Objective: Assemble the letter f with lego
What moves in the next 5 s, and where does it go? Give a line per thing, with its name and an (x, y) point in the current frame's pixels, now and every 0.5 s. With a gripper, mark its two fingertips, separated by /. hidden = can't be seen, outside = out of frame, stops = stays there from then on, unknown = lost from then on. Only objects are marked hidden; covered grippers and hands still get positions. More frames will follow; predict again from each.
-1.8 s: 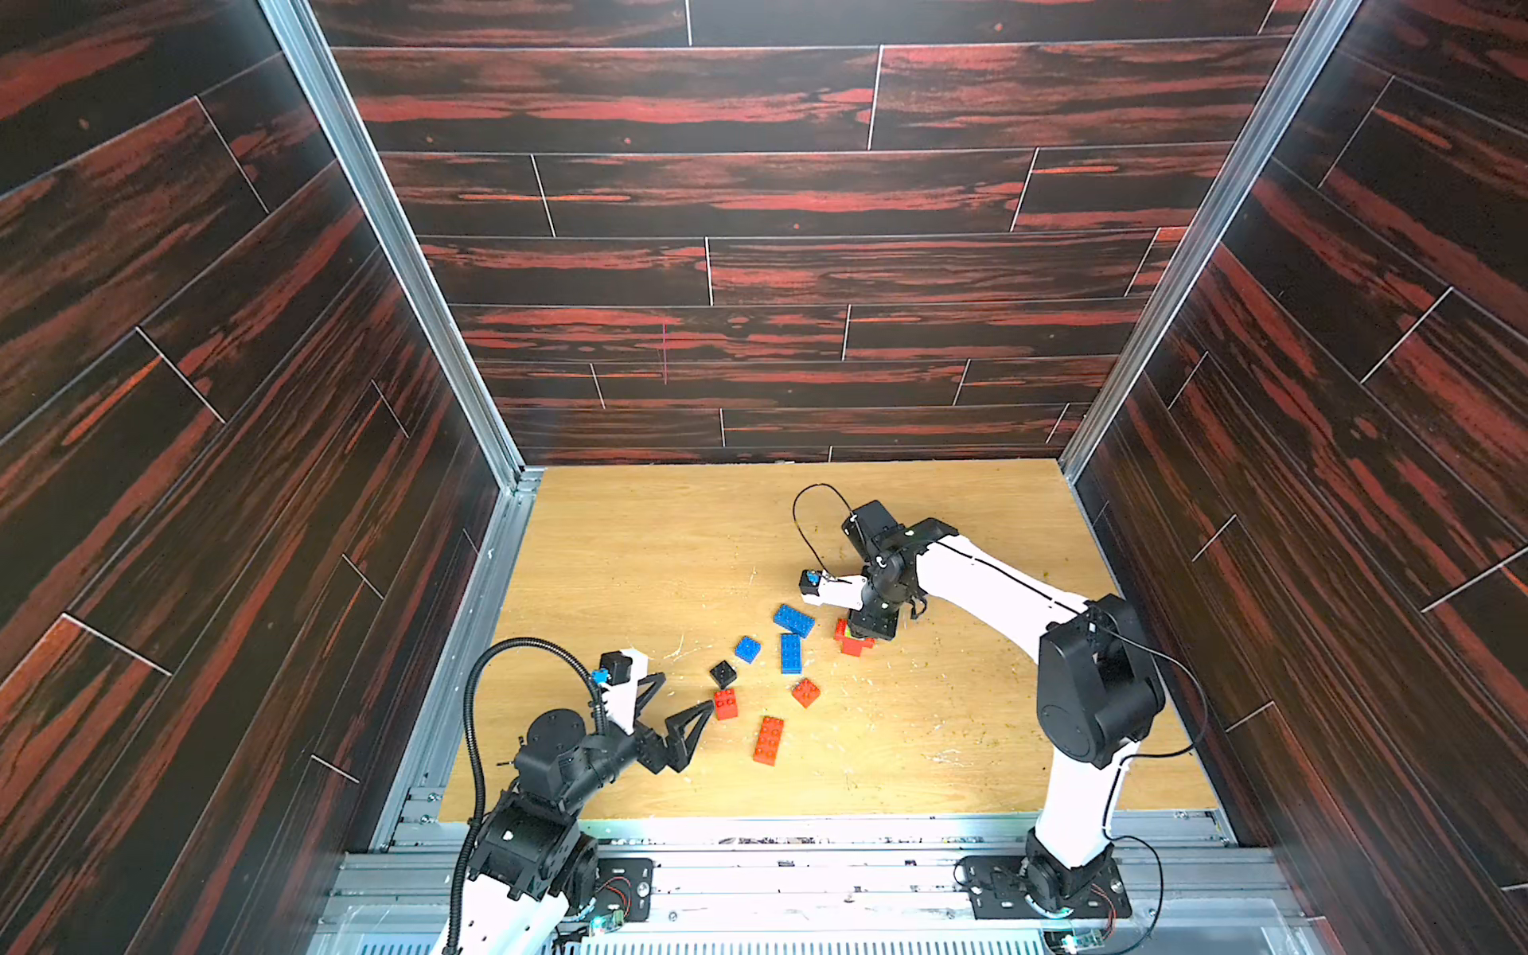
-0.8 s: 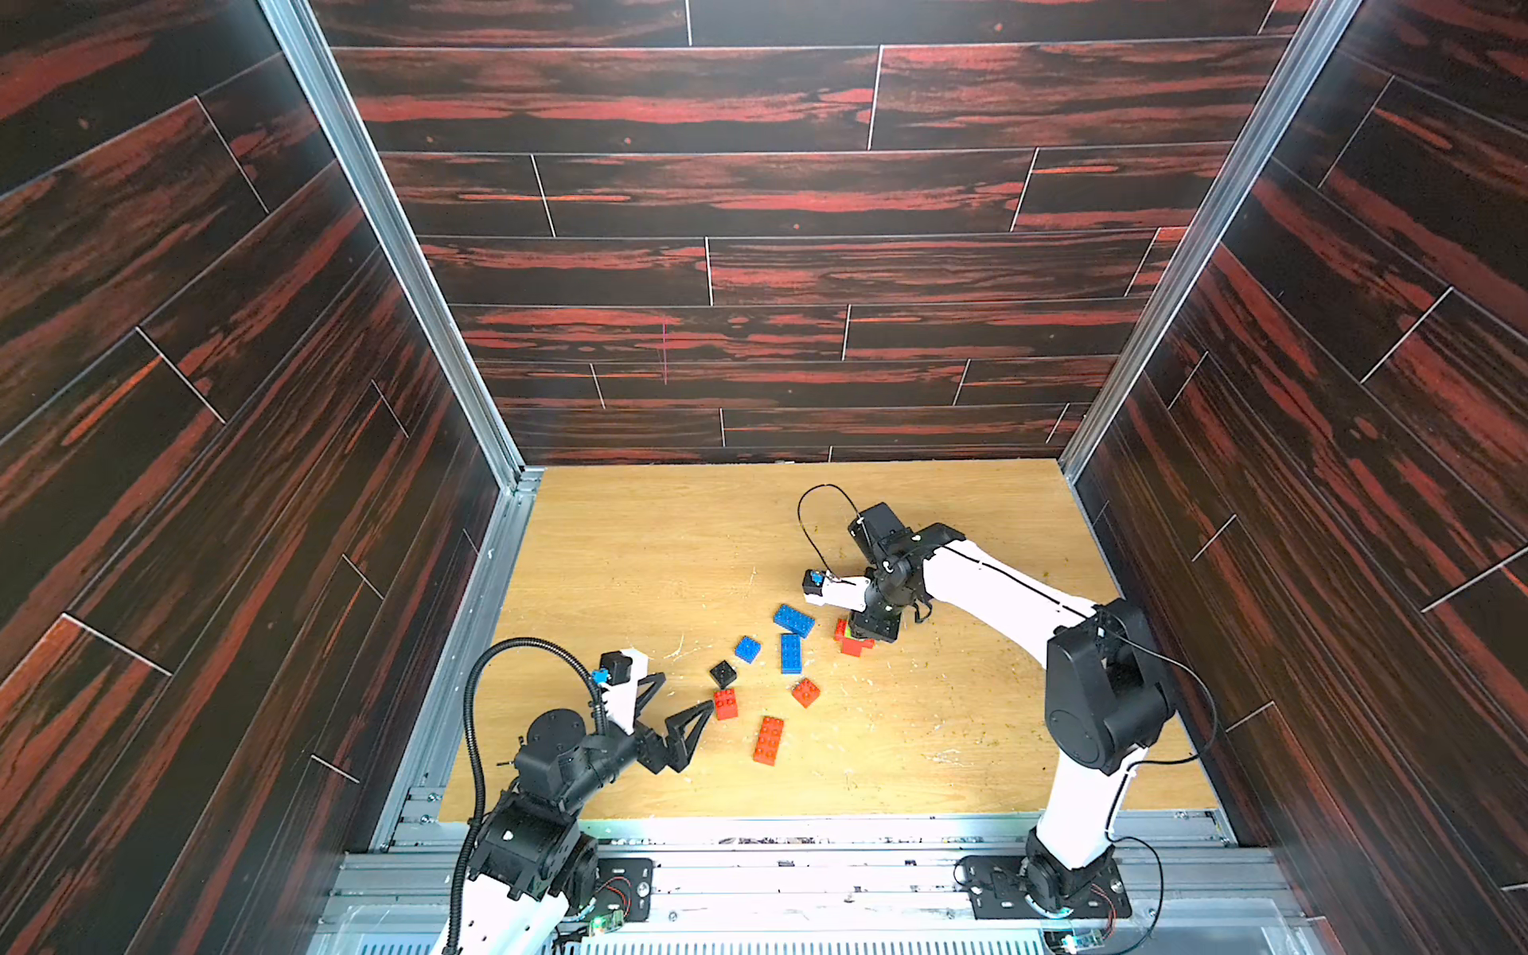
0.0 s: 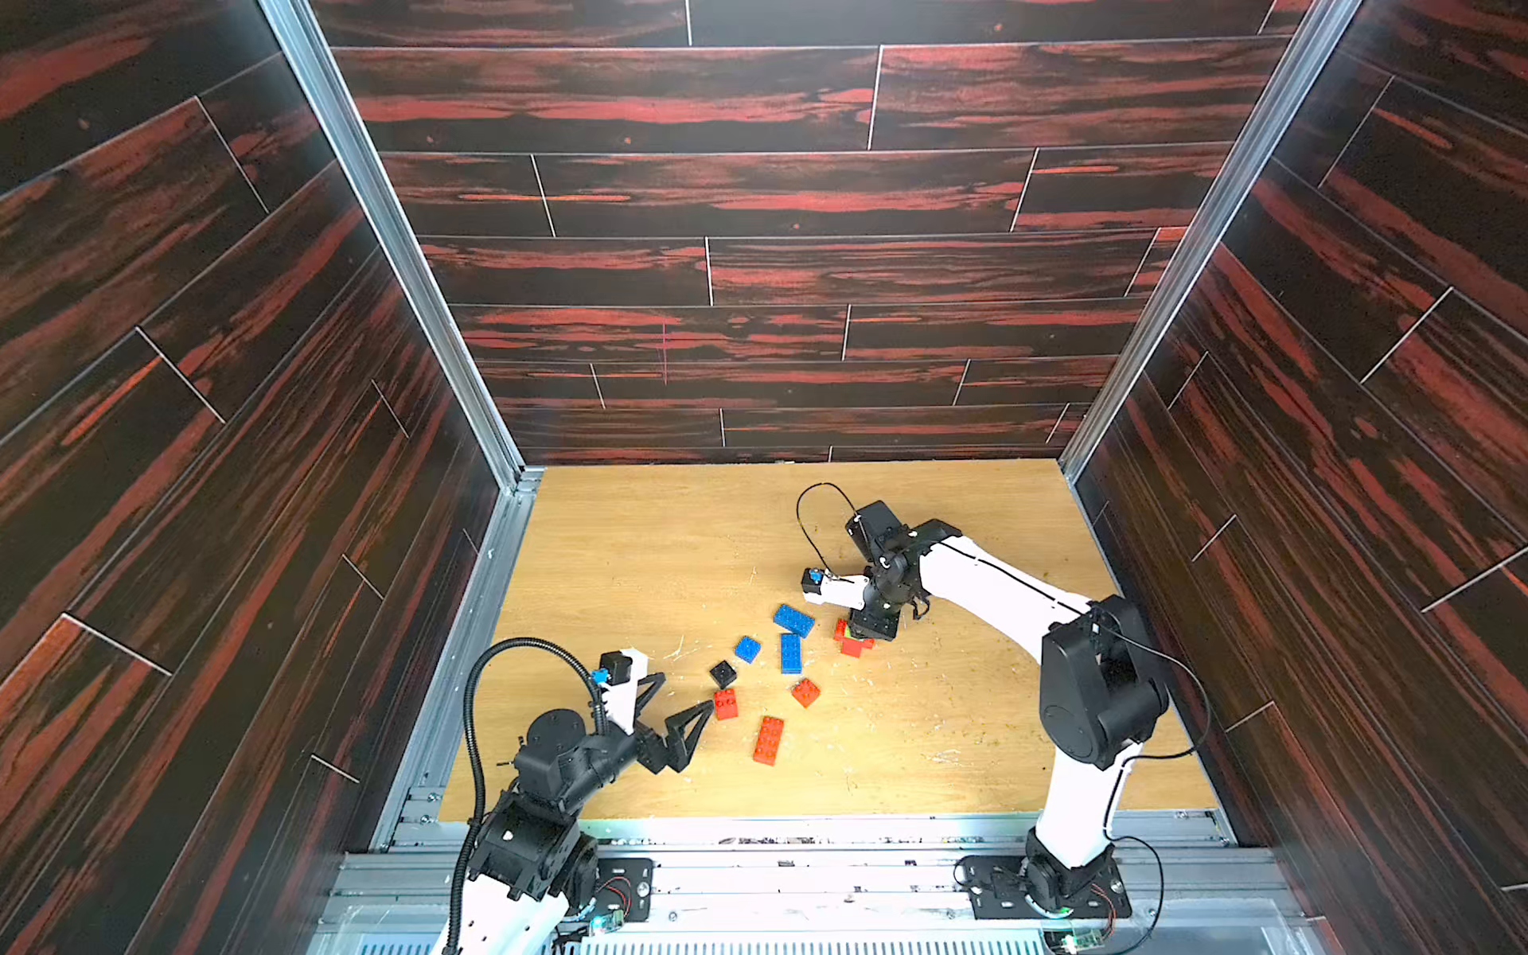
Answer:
robot's right gripper: (855, 637)/(858, 620) (855, 641)/(859, 623) (860, 647)/(864, 625) (854, 642)/(859, 618) (815, 667)/(824, 642) (814, 692)/(829, 670) (805, 693)/(821, 674) (799, 703)/(815, 684) stops

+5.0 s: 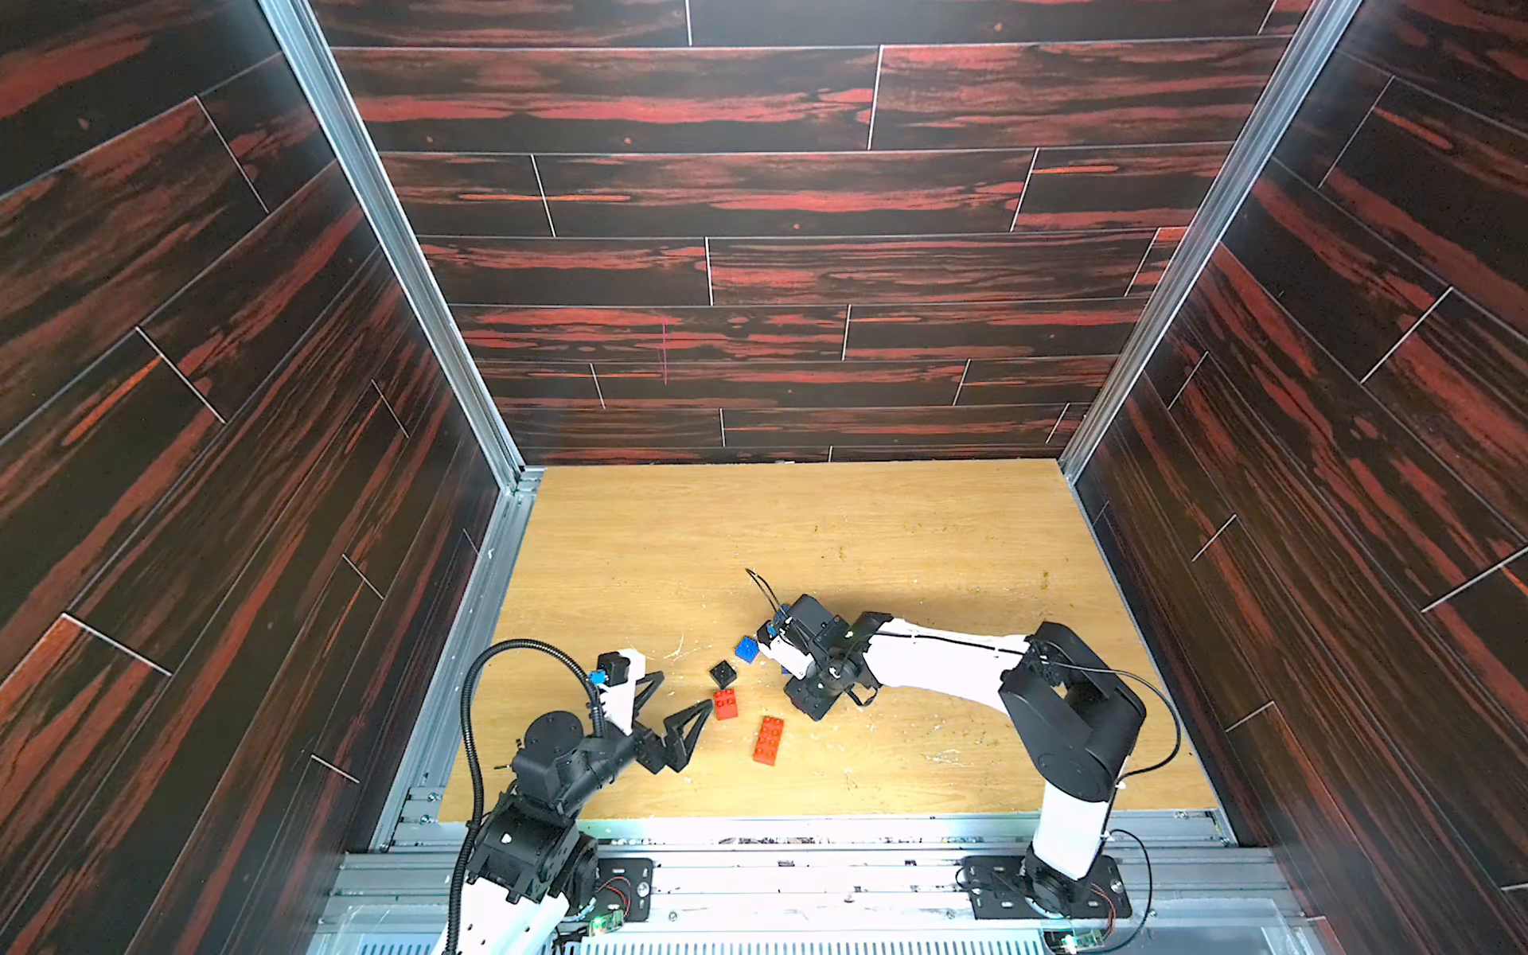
robot's right gripper: (795, 705)/(809, 688) (797, 703)/(808, 689) (815, 703)/(822, 686) (845, 673)/(849, 655) (866, 650)/(869, 632) (864, 640)/(866, 623) stops

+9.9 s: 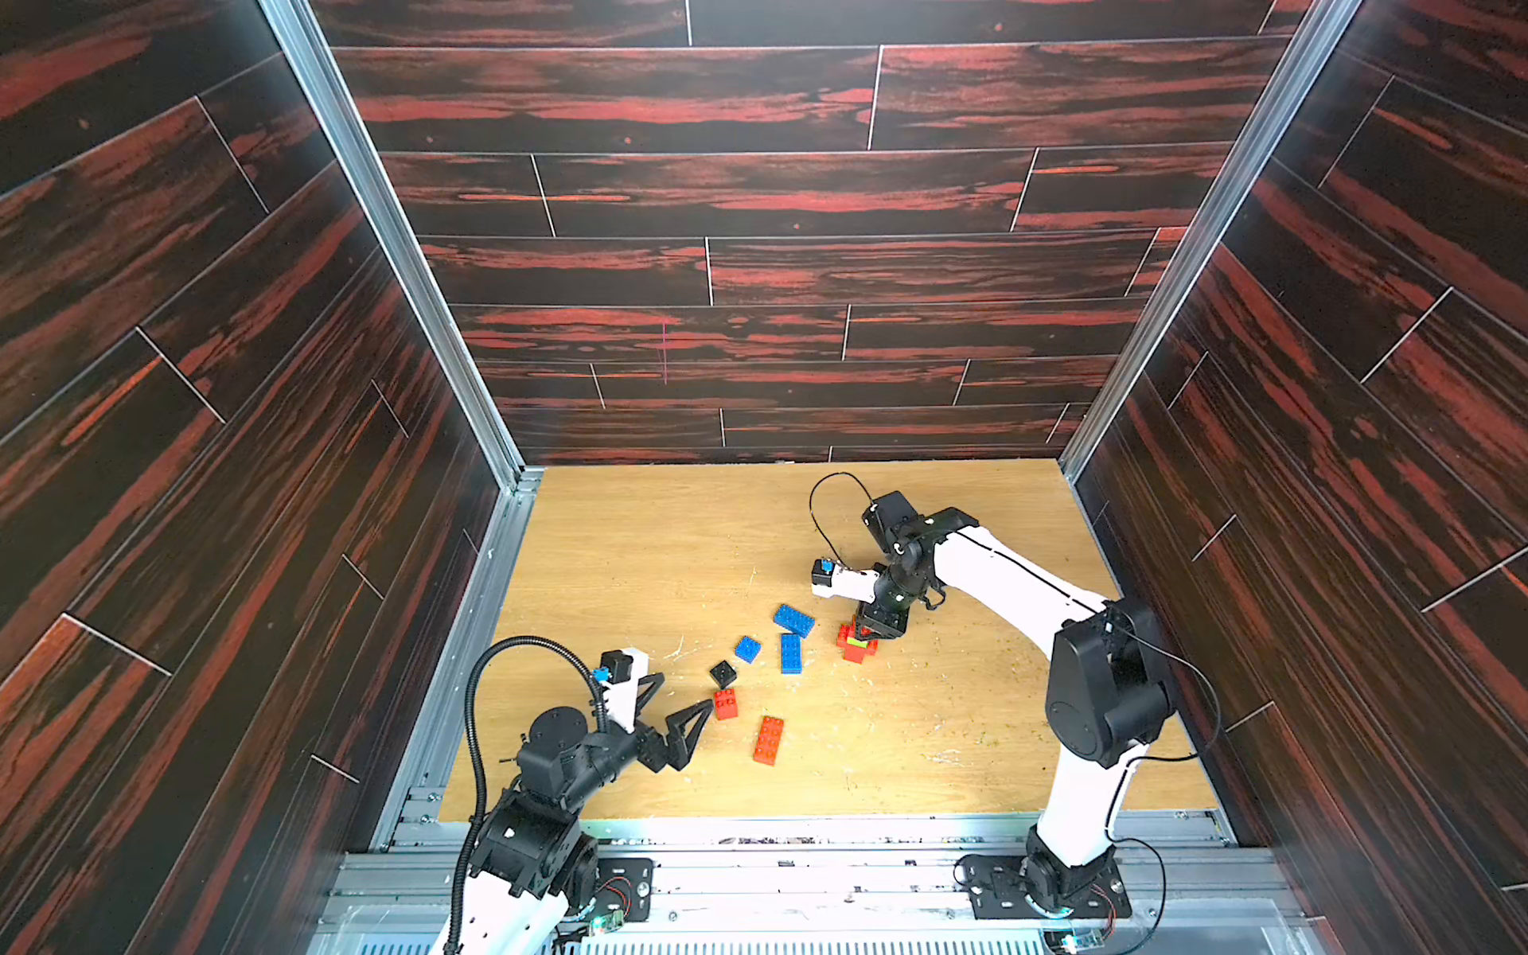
robot's right gripper: (858, 638)/(863, 618) (856, 634)/(860, 614) (852, 626)/(857, 606) (815, 674)/(819, 650) (798, 742)/(798, 728) (777, 763)/(777, 762) (760, 774)/(760, 773) (756, 774)/(756, 773) (752, 766)/(753, 765) (745, 760)/(745, 759) (747, 749)/(747, 748)

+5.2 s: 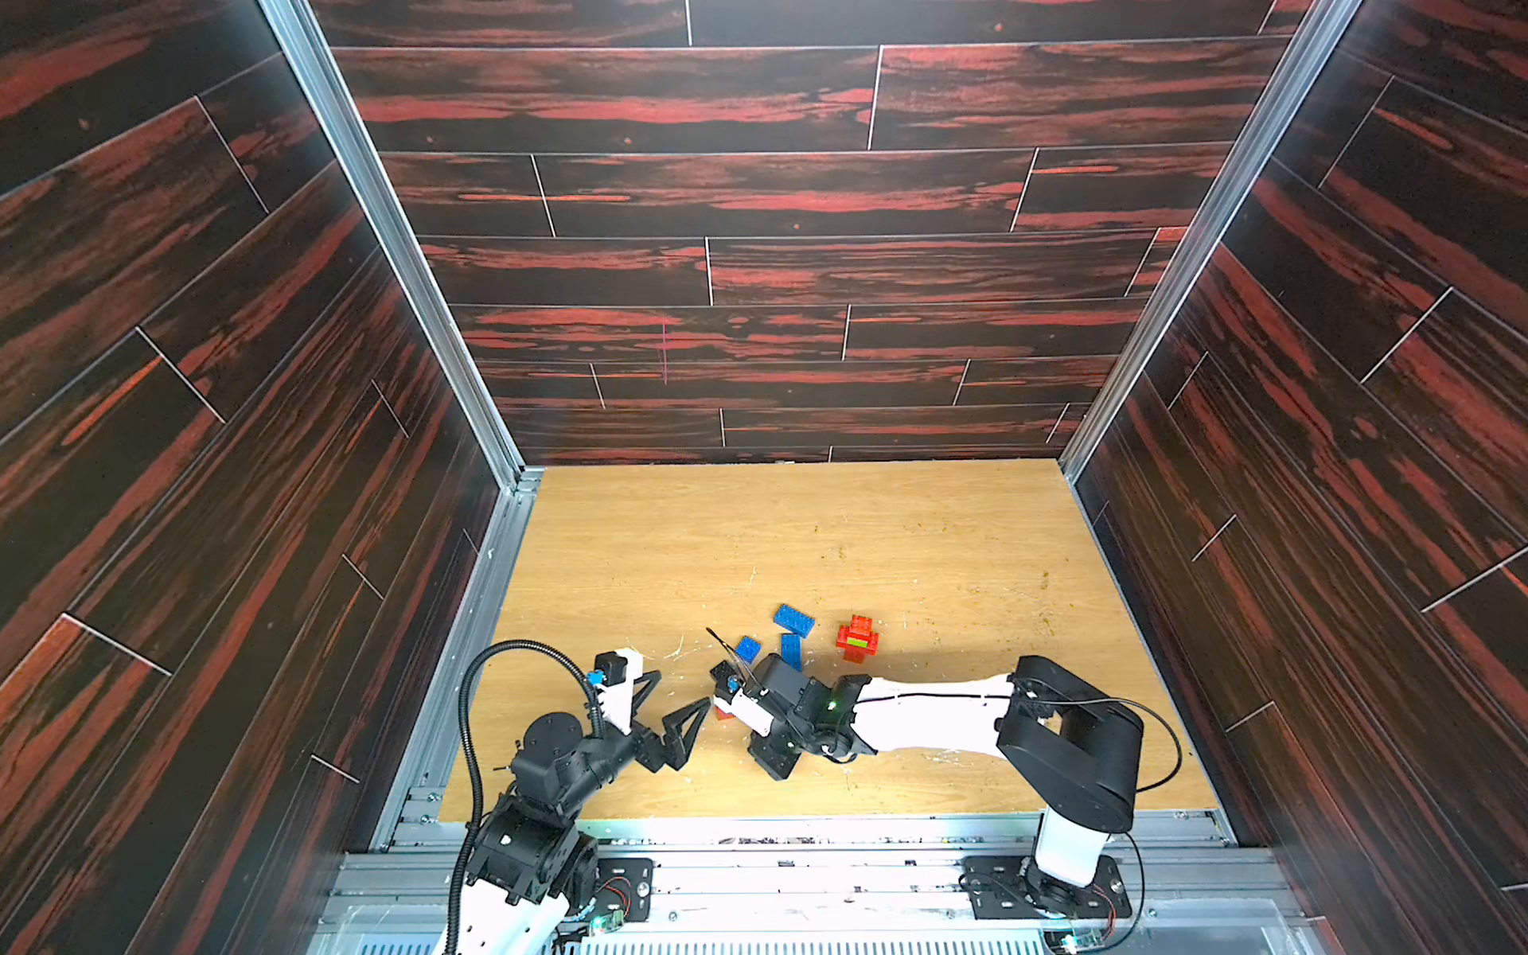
robot's right gripper: (752, 749)/(753, 748) (769, 744)/(770, 743) (786, 746)/(787, 745) (801, 731)/(802, 730) (789, 701)/(790, 701) (767, 690)/(767, 689) (780, 689)/(788, 683) (763, 699)/(778, 684) (754, 699)/(770, 684) (754, 706)/(771, 692) (753, 712)/(770, 697)

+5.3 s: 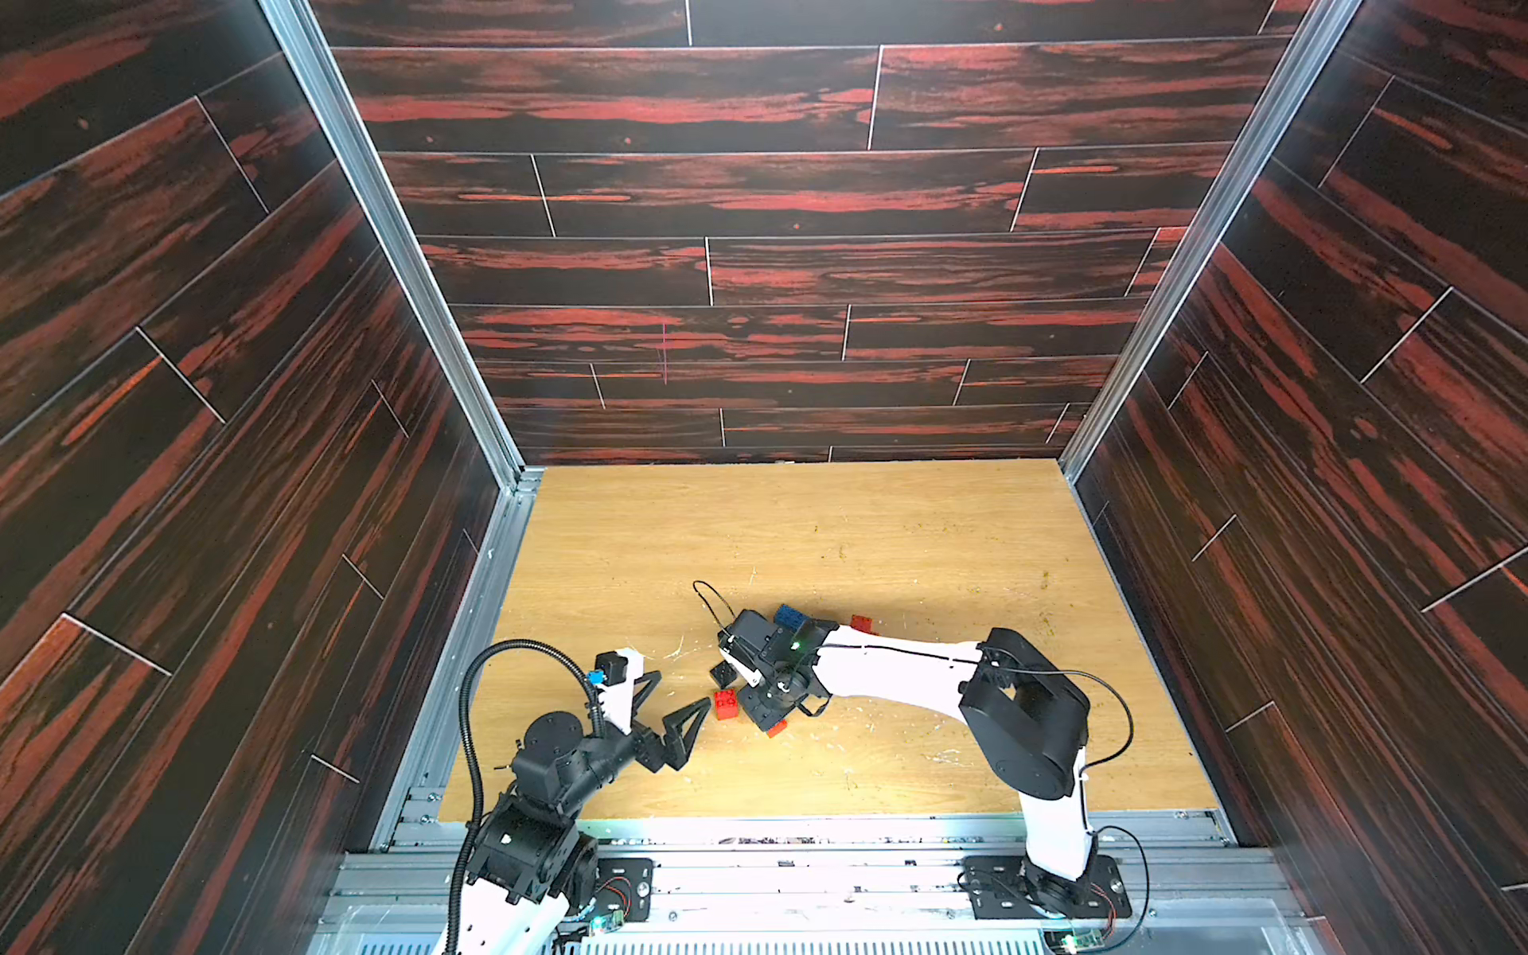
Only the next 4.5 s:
long red-orange brick: (769, 711) (769, 711) (771, 711) hidden hidden (859, 645) (874, 618) stops
robot's right gripper: (753, 714)/(770, 699) (751, 715)/(769, 699) (756, 714)/(769, 702) (768, 714)/(778, 699) (796, 693)/(799, 676) (848, 655)/(848, 637) (863, 624)/(863, 608) stops

